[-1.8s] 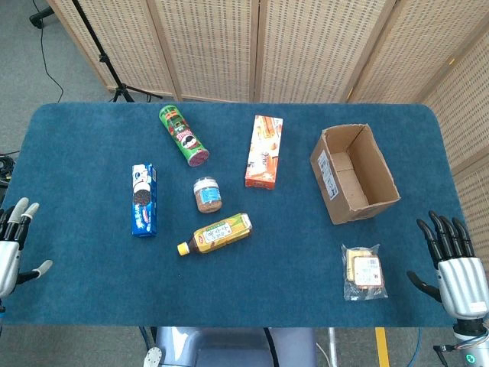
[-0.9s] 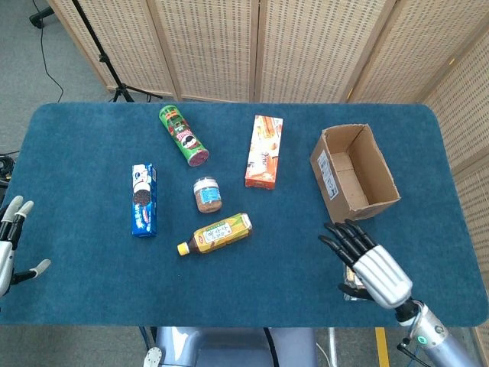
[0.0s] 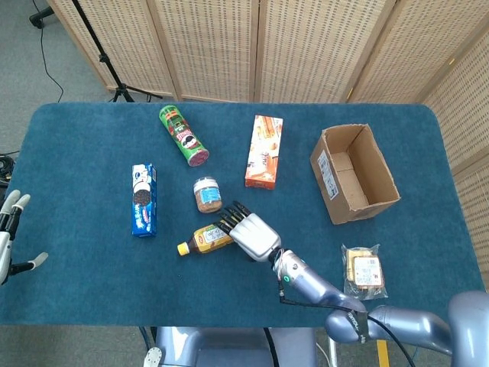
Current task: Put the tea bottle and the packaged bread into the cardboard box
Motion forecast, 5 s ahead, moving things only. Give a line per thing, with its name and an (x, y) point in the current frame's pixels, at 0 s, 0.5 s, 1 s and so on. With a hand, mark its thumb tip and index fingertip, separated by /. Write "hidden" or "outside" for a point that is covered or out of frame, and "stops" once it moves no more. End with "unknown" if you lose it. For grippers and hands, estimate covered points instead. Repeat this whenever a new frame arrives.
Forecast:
yellow tea bottle: (217, 234) (217, 234) (215, 239) (232, 218) (288, 159) (351, 138) (370, 142) (362, 150) (353, 158) stops
left robot hand: (47, 254)/(29, 196) (44, 252)/(24, 193) (45, 252)/(26, 193) (48, 252)/(30, 194) (51, 254)/(36, 196) (53, 254)/(38, 196) (54, 255)/(40, 197) (55, 256)/(41, 198) stops
right robot hand: (246, 254)/(214, 223) (241, 245)/(215, 222) (239, 250)/(215, 223) (248, 231)/(232, 198) (291, 175)/(290, 136) (352, 152)/(358, 113) (370, 154)/(375, 118) (365, 169)/(367, 124) (363, 191)/(361, 133) (379, 234)/(360, 184) (393, 276)/(359, 245)

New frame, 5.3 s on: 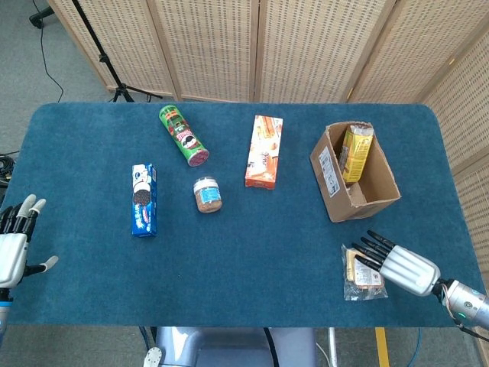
bread in clear wrapper: (364, 272) (364, 272) (364, 272) (362, 275) (357, 230) (338, 163) (338, 164) (354, 166) (362, 170) (364, 179) (366, 185)
right robot hand: (384, 276)/(355, 257) (376, 282)/(351, 264) (369, 284)/(344, 269) (367, 284)/(345, 275) (371, 249)/(348, 227) (351, 183)/(335, 147) (349, 181)/(337, 146) (367, 181)/(353, 148) (373, 183)/(357, 145) (372, 190)/(352, 141) (392, 195)/(376, 145)

